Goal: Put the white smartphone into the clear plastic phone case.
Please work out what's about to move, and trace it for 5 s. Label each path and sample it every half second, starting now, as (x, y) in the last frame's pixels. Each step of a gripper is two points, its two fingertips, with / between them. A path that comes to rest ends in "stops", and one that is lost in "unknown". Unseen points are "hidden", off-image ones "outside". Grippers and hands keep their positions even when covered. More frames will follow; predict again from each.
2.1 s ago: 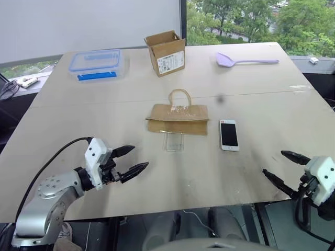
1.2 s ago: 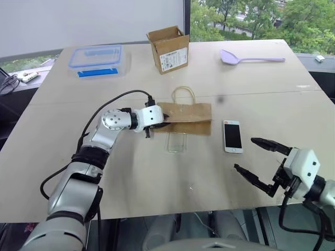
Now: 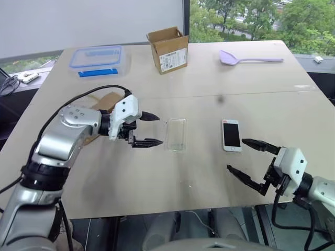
clear plastic phone case: (175, 135) (173, 135) (174, 135) (167, 133) (177, 137) (190, 141) (197, 145) (200, 146) (203, 147) (200, 146) (198, 146)
white smartphone: (231, 135) (229, 135) (230, 135) (230, 135) (230, 135) (229, 135) (228, 134) (232, 135) (235, 136) (239, 124) (233, 124)
left gripper: (160, 119)/(163, 142) (177, 144)/(165, 164) (174, 135)/(159, 152) (167, 145)/(165, 147) (183, 145)/(183, 150) (202, 143)/(204, 153) (199, 129)/(204, 147) (176, 124)/(184, 143) (167, 134)/(173, 158) (164, 135)/(170, 157) (163, 136)/(170, 158)
right gripper: (242, 140)/(227, 166) (245, 143)/(229, 168) (247, 144)/(229, 169) (247, 144)/(229, 168) (249, 143)/(230, 164) (253, 140)/(233, 159) (254, 137)/(233, 148) (242, 131)/(222, 137) (245, 134)/(227, 143) (249, 121)/(236, 135) (240, 118)/(234, 135)

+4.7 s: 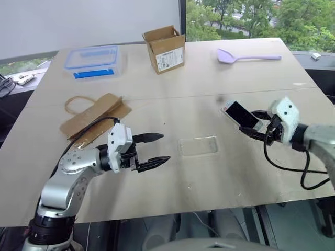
brown paper bag: (95, 118) (95, 118) (95, 118) (95, 118) (95, 118) (96, 118) (99, 117) (96, 118) (89, 121) (85, 123) (88, 121)
clear plastic phone case: (198, 146) (198, 146) (199, 147) (197, 152) (198, 154) (201, 156) (201, 151) (198, 148) (193, 148) stops
white smartphone: (242, 116) (228, 130) (216, 141) (214, 144) (213, 145) (212, 139) (216, 137) (216, 136) (210, 135) (206, 134) (205, 136)
left gripper: (164, 135)/(171, 157) (163, 136)/(170, 158) (163, 137)/(171, 159) (167, 138)/(176, 159) (159, 146)/(167, 165) (170, 146)/(181, 163) (170, 134)/(180, 150) (165, 126)/(175, 141) (157, 125)/(167, 141) (159, 124)/(171, 141) (156, 125)/(168, 142)
right gripper: (251, 112)/(239, 128) (233, 122)/(231, 140) (218, 130)/(224, 149) (216, 132)/(224, 150) (213, 133)/(223, 151) (218, 127)/(230, 146) (218, 124)/(226, 145) (218, 122)/(223, 143) (214, 122)/(220, 141) (209, 121)/(215, 140) (211, 126)/(216, 143)

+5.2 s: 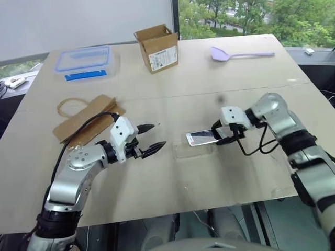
brown paper bag: (89, 120) (94, 119) (94, 118) (95, 118) (94, 118) (94, 118) (94, 118) (94, 118) stops
clear plastic phone case: (193, 149) (195, 148) (196, 147) (196, 147) (196, 147) (196, 149) (193, 154) (191, 157) (191, 156) (196, 147) (201, 145)
white smartphone: (205, 137) (225, 151) (221, 153) (221, 151) (219, 141) (216, 142) (209, 148) (205, 149) (215, 148) (219, 129) (220, 130)
left gripper: (155, 125)/(166, 142) (154, 130)/(164, 146) (154, 131)/(164, 147) (154, 135)/(163, 152) (157, 140)/(165, 159) (160, 138)/(167, 158) (163, 139)/(170, 158) (166, 141)/(174, 160) (174, 150)/(181, 169) (181, 145)/(191, 162) (181, 135)/(191, 152)
right gripper: (212, 128)/(216, 144) (234, 143)/(233, 161) (231, 141)/(227, 164) (224, 140)/(222, 162) (222, 130)/(222, 151) (218, 130)/(223, 150) (212, 136)/(216, 156) (208, 138)/(211, 158) (218, 136)/(221, 157) (223, 119)/(226, 137) (229, 124)/(219, 149)

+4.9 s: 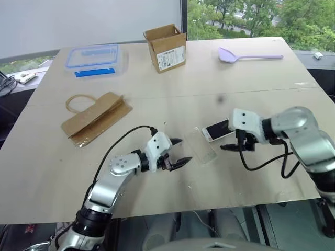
clear plastic phone case: (200, 145) (201, 145) (199, 146) (197, 147) (196, 149) (197, 148) (187, 150) stops
white smartphone: (220, 130) (220, 130) (219, 130) (218, 129) (221, 131) (224, 132) (220, 131) (221, 131) (220, 130) (219, 129) (214, 134)
left gripper: (182, 140)/(192, 157) (177, 116)/(188, 130) (180, 119)/(188, 135) (174, 136)/(183, 152) (166, 128)/(176, 141) (193, 142)/(190, 163) (188, 152)/(187, 160) (190, 152)/(191, 160) (181, 143)/(185, 159) (167, 142)/(174, 161) (157, 143)/(166, 161)
right gripper: (229, 121)/(220, 147) (227, 136)/(214, 155) (228, 136)/(215, 154) (222, 128)/(213, 147) (215, 123)/(208, 145) (237, 133)/(223, 154) (240, 139)/(229, 162) (236, 130)/(228, 152) (228, 121)/(223, 141) (225, 120)/(223, 137) (221, 126)/(219, 143)

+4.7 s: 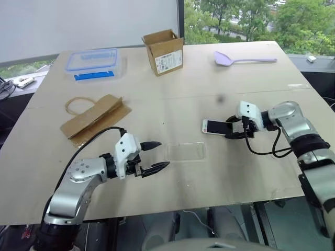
clear plastic phone case: (186, 152) (186, 151) (187, 151) (187, 153) (187, 155) (186, 156) (186, 156) (187, 157) (189, 156) (191, 155) (193, 151)
white smartphone: (221, 128) (208, 139) (198, 148) (198, 151) (198, 154) (198, 154) (198, 155) (198, 156) (200, 155) (197, 154) (194, 151)
left gripper: (162, 143)/(170, 162) (154, 143)/(162, 161) (148, 143)/(156, 160) (150, 144)/(158, 161) (153, 145)/(160, 162) (156, 151)/(161, 162) (158, 158)/(159, 160) (162, 159)/(162, 161) (167, 159)/(167, 161) (170, 157)/(170, 160) (173, 153)/(173, 155)
right gripper: (227, 121)/(225, 136) (215, 130)/(214, 148) (206, 138)/(205, 158) (202, 138)/(203, 161) (197, 138)/(200, 164) (191, 139)/(190, 147) (181, 147)/(181, 150) (193, 145)/(193, 147) (214, 144)/(214, 145) (217, 151)/(217, 153) (214, 151)/(214, 153)

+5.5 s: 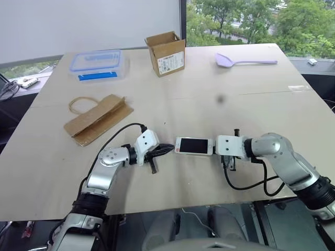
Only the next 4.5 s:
clear plastic phone case: (194, 146) (193, 147) (193, 148) (191, 149) (190, 149) (190, 148) (189, 148) (190, 150) (188, 152) (187, 153)
white smartphone: (194, 146) (194, 146) (193, 147) (192, 149) (190, 148) (190, 147) (189, 148) (190, 149) (188, 151) (188, 152)
left gripper: (174, 146)/(174, 147) (171, 142)/(171, 144) (178, 138)/(178, 139) (174, 144)/(174, 146) (170, 144)/(170, 145) (171, 141)/(171, 143) (189, 144)/(189, 146) (187, 147)/(187, 149) stops
right gripper: (213, 149)/(213, 151) (214, 148)/(214, 150) (217, 144)/(217, 146) (213, 148)/(213, 150) (210, 150)/(210, 152) (215, 147)/(215, 149) (207, 142)/(207, 144) (205, 147)/(205, 150) (202, 150)/(202, 152) (202, 151)/(202, 153)

